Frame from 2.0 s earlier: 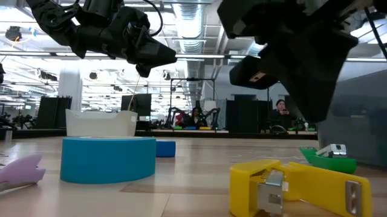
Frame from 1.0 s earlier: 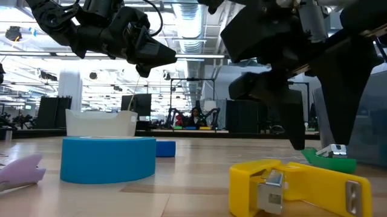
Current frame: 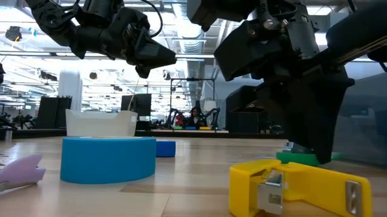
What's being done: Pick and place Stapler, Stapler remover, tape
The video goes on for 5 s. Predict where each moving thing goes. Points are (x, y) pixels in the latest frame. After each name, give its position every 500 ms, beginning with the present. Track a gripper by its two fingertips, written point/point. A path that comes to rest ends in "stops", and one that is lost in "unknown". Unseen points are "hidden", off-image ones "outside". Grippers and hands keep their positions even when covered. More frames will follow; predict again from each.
green stapler: (305, 155) (247, 134) (211, 96) (184, 56) (171, 49) (174, 48) (172, 39) (169, 31) (165, 26) (164, 26) (164, 29)
robot's left gripper: (176, 61)/(175, 56) (171, 48)/(170, 43) (145, 16)/(143, 10) (138, 25)/(136, 21) (151, 44)/(151, 42) (161, 49)/(162, 43) (163, 33)/(162, 29) (163, 27)/(161, 23) (163, 22)/(161, 18) (165, 21)/(163, 17) (169, 21)/(168, 19)
robot's right gripper: (309, 168)/(302, 168) (252, 142)/(247, 142) (213, 100)/(211, 100) (187, 61)/(186, 61) (172, 53)/(172, 53) (176, 53)/(176, 52) (172, 41)/(172, 41) (167, 32)/(167, 32) (164, 27)/(164, 28) (161, 28)/(161, 28) (163, 30)/(163, 31)

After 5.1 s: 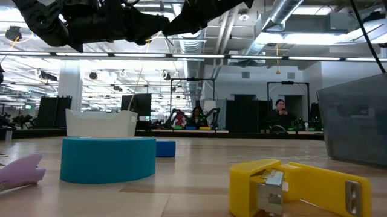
green stapler: (164, 30) (164, 31) (162, 40) (145, 68) (125, 103) (112, 111) hidden hidden hidden hidden hidden
robot's left gripper: (169, 22)/(168, 21) (169, 23)/(168, 22) (167, 35)/(167, 34) (149, 64)/(150, 63) (127, 97)/(129, 97) (114, 109)/(117, 109) (112, 109)/(119, 109) (115, 109)/(122, 108) (144, 102)/(144, 102) (154, 72)/(154, 72) (153, 48)/(153, 47)
robot's right gripper: (164, 32)/(164, 32) (165, 33)/(165, 34) (205, 33)/(204, 34) (235, 44)/(235, 46) (234, 45)/(233, 46) (234, 45)/(233, 46) (234, 45)/(234, 46) (234, 45)/(234, 46) (244, 41)/(242, 42) (265, 43)/(264, 44) (284, 50)/(284, 50)

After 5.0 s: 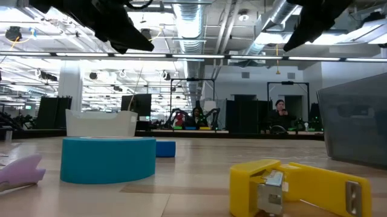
lilac staple remover: (19, 173) (19, 173) (19, 173) (19, 173) (19, 173) (19, 173) (19, 173) (17, 171) (17, 159) (42, 93) (66, 28)
robot's left gripper: (153, 48)/(153, 47) (151, 10)/(150, 10) (111, 14)/(111, 13) outside (24, 22)/outside (1, 32)/outside (12, 118)/outside outside outside outside (45, 29)/(32, 24)
robot's right gripper: (284, 50)/(284, 50) (274, 36)/(274, 36) (271, 44)/(271, 44) (257, 82)/(257, 82) (256, 82)/(256, 82) (259, 56)/(259, 56) stops

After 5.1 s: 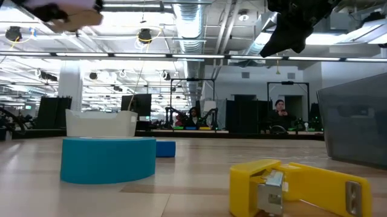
lilac staple remover: (71, 14) (11, 29) hidden hidden hidden hidden hidden hidden hidden hidden hidden
robot's left gripper: (37, 11)/(25, 4) outside outside outside outside outside outside outside outside outside outside

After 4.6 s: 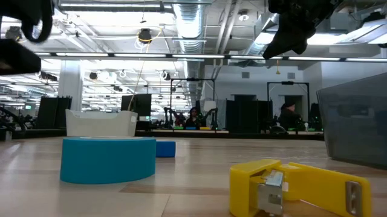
robot's left gripper: outside outside outside outside outside outside (3, 154)/outside (7, 148)/outside (27, 43)/outside (32, 92)/outside outside

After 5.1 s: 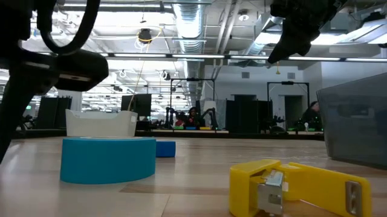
blue stapler: hidden hidden hidden hidden hidden hidden hidden hidden (7, 148) (29, 132) (84, 102)
robot's left gripper: outside (34, 130)/outside (18, 131)/outside (0, 136)/outside (28, 89)/outside outside outside outside outside (49, 120)/(49, 120) (88, 95)/(88, 95)

